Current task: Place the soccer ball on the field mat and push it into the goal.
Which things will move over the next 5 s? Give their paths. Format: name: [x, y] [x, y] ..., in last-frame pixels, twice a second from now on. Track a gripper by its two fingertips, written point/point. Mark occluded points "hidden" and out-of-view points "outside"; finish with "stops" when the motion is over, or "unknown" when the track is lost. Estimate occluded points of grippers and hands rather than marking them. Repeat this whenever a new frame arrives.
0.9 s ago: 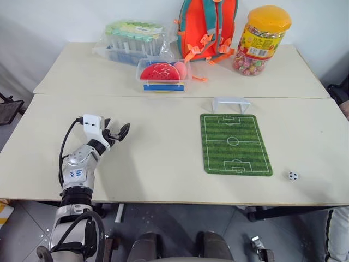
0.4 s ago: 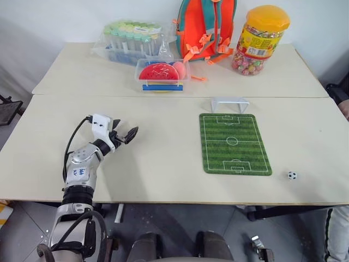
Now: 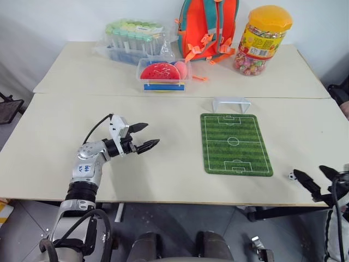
small black and white soccer ball: [293, 176] [293, 176] [291, 176] [265, 173] [239, 170] [238, 161] [239, 159] [237, 161] [236, 161] [237, 161] [236, 149]
left gripper: [148, 124]/[160, 140] [152, 140]/[155, 161] [153, 141]/[156, 163] [157, 143]/[159, 166] [161, 145]/[162, 169] [161, 144]/[162, 169] [161, 144]/[163, 168] [161, 144]/[163, 168] [163, 143]/[165, 167] [165, 141]/[167, 165] [165, 140]/[167, 164]
right gripper: [293, 170]/[319, 166] [277, 176]/[299, 172] [281, 176]/[289, 173] [258, 175]/[262, 170] [234, 174]/[235, 166] [233, 165]/[234, 157] [233, 163]/[235, 155] [231, 166]/[234, 154] [230, 168]/[233, 156] [228, 173]/[230, 168] [233, 156]/[234, 153]

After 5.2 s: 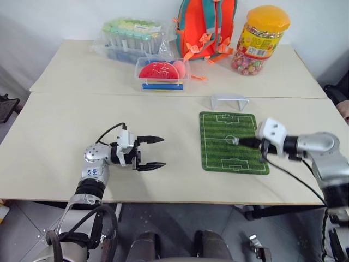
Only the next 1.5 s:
small black and white soccer ball: [235, 141] [239, 103] stops
left gripper: [164, 140]/[166, 163] [165, 134]/[168, 157] [152, 127]/[158, 147] [142, 124]/[149, 142]
right gripper: [237, 142]/[237, 140] [260, 109]/[261, 106] [283, 149]/[292, 137] [293, 177]/[309, 158]

